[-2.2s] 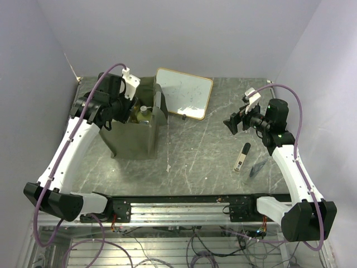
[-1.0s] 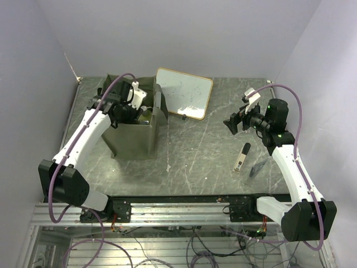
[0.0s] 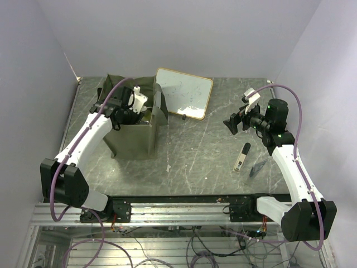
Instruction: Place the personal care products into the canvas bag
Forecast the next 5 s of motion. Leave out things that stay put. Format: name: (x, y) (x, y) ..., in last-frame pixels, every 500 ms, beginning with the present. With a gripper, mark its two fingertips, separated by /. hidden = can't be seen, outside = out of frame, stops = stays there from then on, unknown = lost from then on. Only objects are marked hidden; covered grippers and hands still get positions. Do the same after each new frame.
grey squeeze tube: (255, 170) (255, 170) (255, 170) (255, 170) (255, 170) (255, 170) (253, 170) (243, 165) (213, 155) (192, 145) (192, 143)
robot's left gripper: (124, 125)/(133, 131) (118, 108)/(136, 118) (117, 92)/(136, 104) (119, 92)/(137, 105) (119, 92)/(137, 105) (119, 92)/(137, 105) (120, 92)/(138, 105) (121, 93)/(138, 106) (121, 95)/(139, 108) (119, 90)/(137, 103) (119, 90)/(138, 104)
robot's right gripper: (224, 121)/(239, 109) (224, 121)/(239, 109) (229, 119)/(244, 104) (245, 152)/(254, 132) (251, 163)/(262, 143) (252, 169)/(261, 154) (255, 167)/(258, 161) (247, 159)/(247, 158) (214, 148)/(214, 147) (193, 137)/(193, 137) (191, 138)/(191, 133)

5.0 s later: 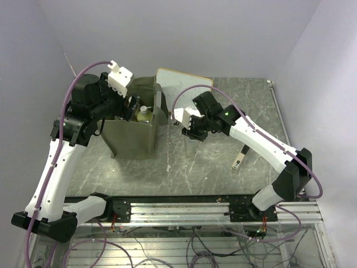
grey squeeze tube: (192, 143) (192, 143) (192, 143) (192, 143) (192, 143) (188, 141) (184, 109) (148, 82) (134, 83) (127, 96) (125, 106)
robot's left gripper: (120, 91)/(138, 104) (131, 94)/(146, 109) (168, 98)/(176, 118) (193, 122)/(195, 140) (196, 132)/(196, 136) (193, 134)/(193, 134) (185, 104)/(185, 104) (133, 65)/(133, 65) (132, 73)/(132, 73) (124, 80)/(124, 80) (125, 96)/(125, 96)
robot's right gripper: (191, 138)/(191, 133) (190, 140)/(194, 121) (230, 110)/(244, 99) (234, 113)/(248, 104) (233, 115)/(246, 104) stops

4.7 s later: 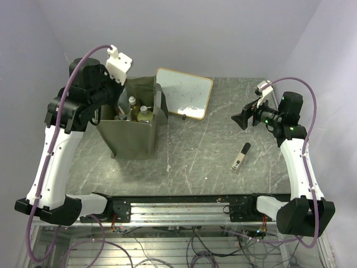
grey squeeze tube: (123, 101) (125, 106) (128, 99) (137, 87) (139, 96) (142, 99) hidden hidden hidden hidden hidden
robot's left gripper: (121, 89)/(121, 89) (125, 95)/(125, 95) (125, 85)/(125, 85) (135, 70)/(135, 70) (141, 83)/(141, 83) (145, 86)/(145, 86) (148, 89)/(148, 89) (149, 92)/(149, 92) (149, 99)/(150, 100) (148, 100)/(152, 103) (144, 98)/(154, 106)

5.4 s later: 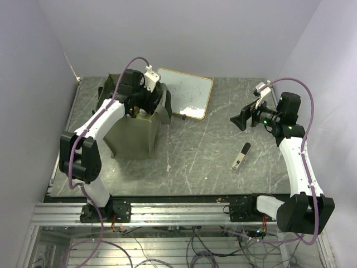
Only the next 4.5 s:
robot's left gripper: (141, 96)/(155, 106) (139, 86)/(154, 98) (125, 79)/(145, 89) (112, 87)/(134, 93) (101, 95)/(124, 99) (83, 97)/(109, 99) (78, 98)/(104, 98) (80, 100)/(105, 100) (81, 100)/(106, 102) (76, 99)/(103, 100)
robot's right gripper: (231, 118)/(244, 108) (231, 118)/(244, 108) (232, 118)/(246, 107) (243, 105)/(261, 96) (249, 97)/(270, 91) (245, 93)/(265, 87) (250, 95)/(272, 88) (253, 99)/(276, 94) (255, 100)/(279, 96) (260, 99)/(285, 97)

